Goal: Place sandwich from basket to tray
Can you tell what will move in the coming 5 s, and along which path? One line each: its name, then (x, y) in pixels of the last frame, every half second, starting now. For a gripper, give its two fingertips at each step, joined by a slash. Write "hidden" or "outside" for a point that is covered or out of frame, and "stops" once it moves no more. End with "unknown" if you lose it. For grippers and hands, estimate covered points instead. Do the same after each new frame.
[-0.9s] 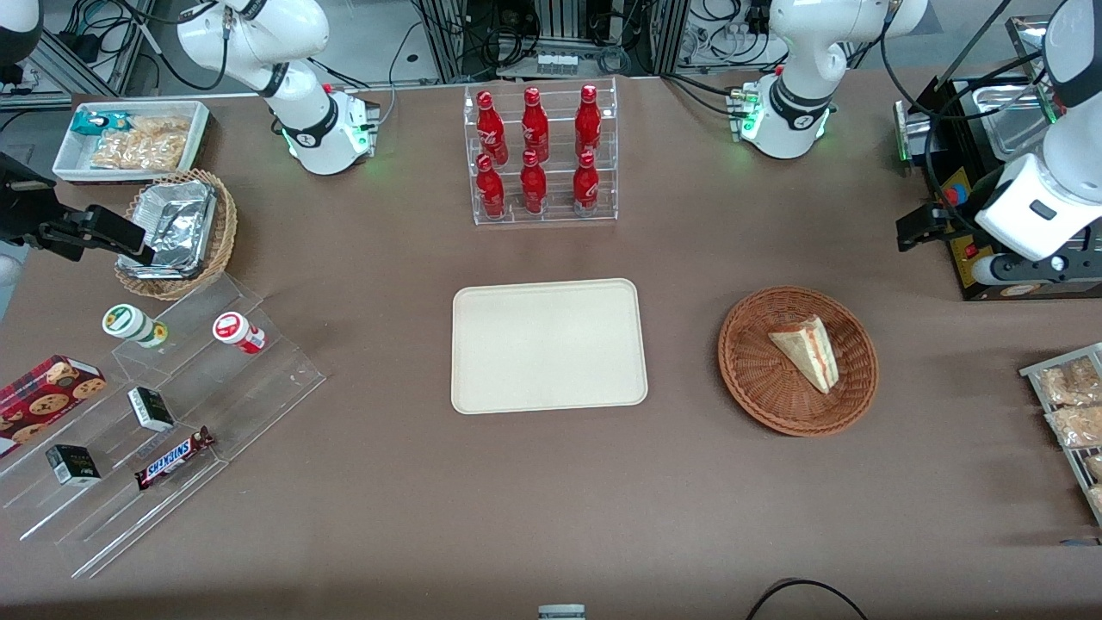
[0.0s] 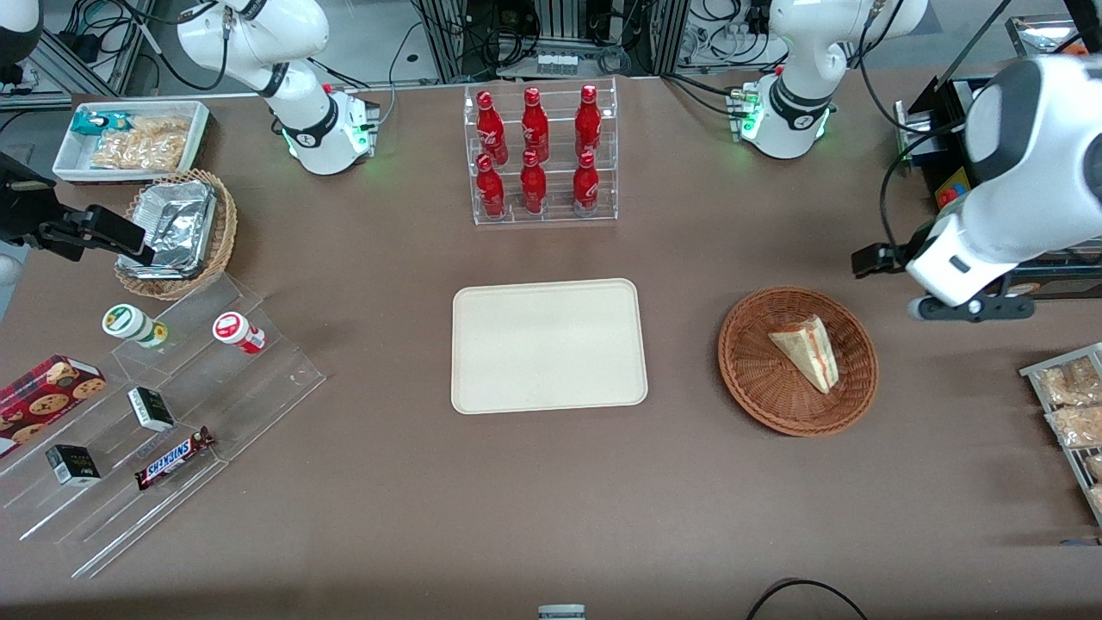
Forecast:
triangular sandwich: (808, 351) (808, 351) (808, 351) (808, 351) (808, 351) (808, 351) (786, 353) (710, 357) (649, 354) (593, 349) (546, 344)
gripper: (861, 272)/(923, 270) (827, 300)/(881, 299) (812, 320)/(857, 301) (804, 338)/(838, 309) (794, 348)/(826, 319) (800, 346)/(816, 330) (790, 340)/(800, 332) (708, 330)/(715, 327) (616, 331)/(624, 330) (556, 321)/(563, 320) (543, 323)/(551, 322)

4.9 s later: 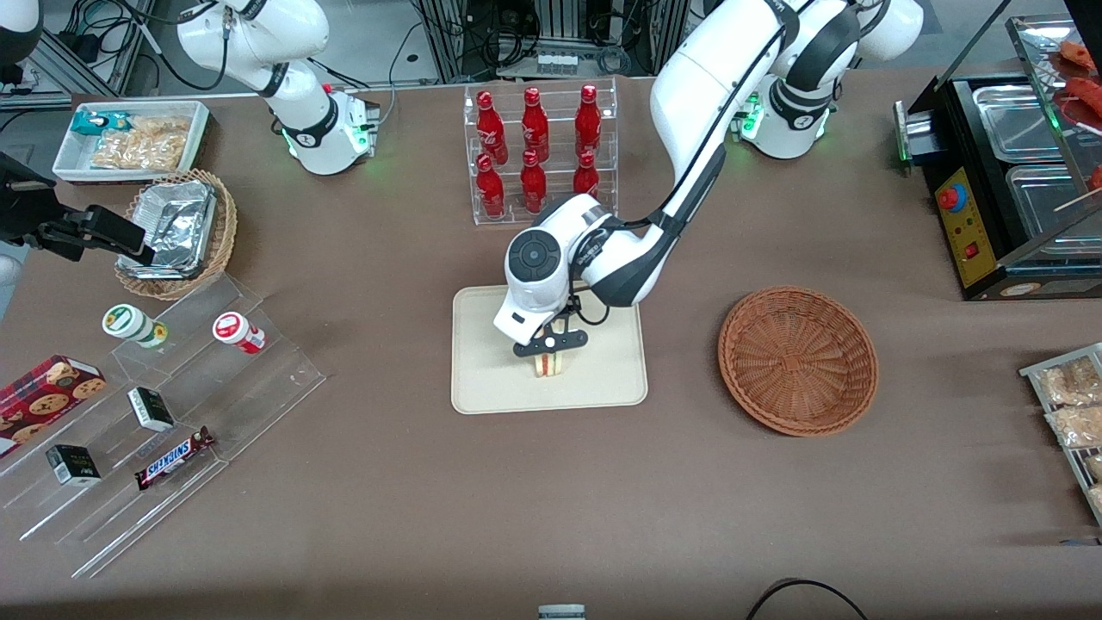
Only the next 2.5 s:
gripper: (542, 322)/(550, 321) (526, 328)/(559, 322) (566, 324)/(615, 310) (670, 343)/(723, 328) (771, 321)/(829, 309) (846, 283)/(909, 278)

